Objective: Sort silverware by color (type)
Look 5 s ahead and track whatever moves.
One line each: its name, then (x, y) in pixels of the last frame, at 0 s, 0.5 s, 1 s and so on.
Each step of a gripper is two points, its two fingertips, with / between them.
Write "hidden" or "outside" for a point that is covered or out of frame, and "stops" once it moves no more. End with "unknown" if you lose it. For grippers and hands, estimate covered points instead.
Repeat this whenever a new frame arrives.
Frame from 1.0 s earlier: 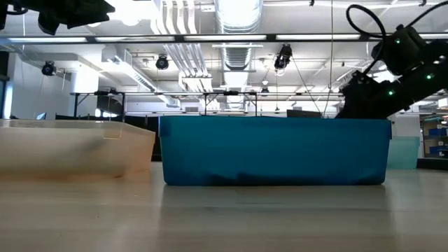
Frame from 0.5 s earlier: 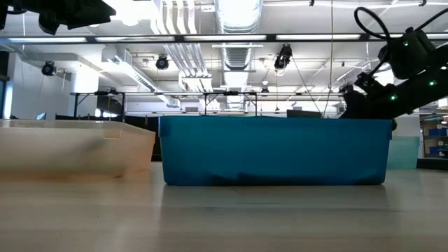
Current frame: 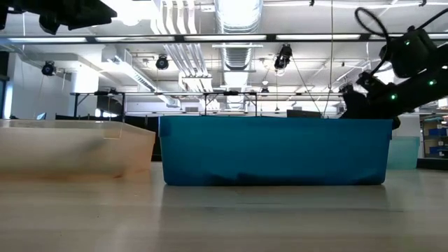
robot's left gripper: (111, 18)/(116, 13) (112, 20)/(117, 16) (113, 22)/(118, 17) (114, 20)/(119, 14) (124, 1)/outside (143, 40)/(144, 34) (133, 73)/(134, 67) (125, 65)/(125, 59) (115, 69)/(115, 63) (106, 81)/(112, 77) (102, 85)/(109, 82)
robot's right gripper: (334, 125)/(343, 126) (337, 86)/(345, 92) (342, 70)/(350, 77) (350, 54)/(357, 64) (348, 58)/(355, 67) (347, 60)/(354, 69) stops

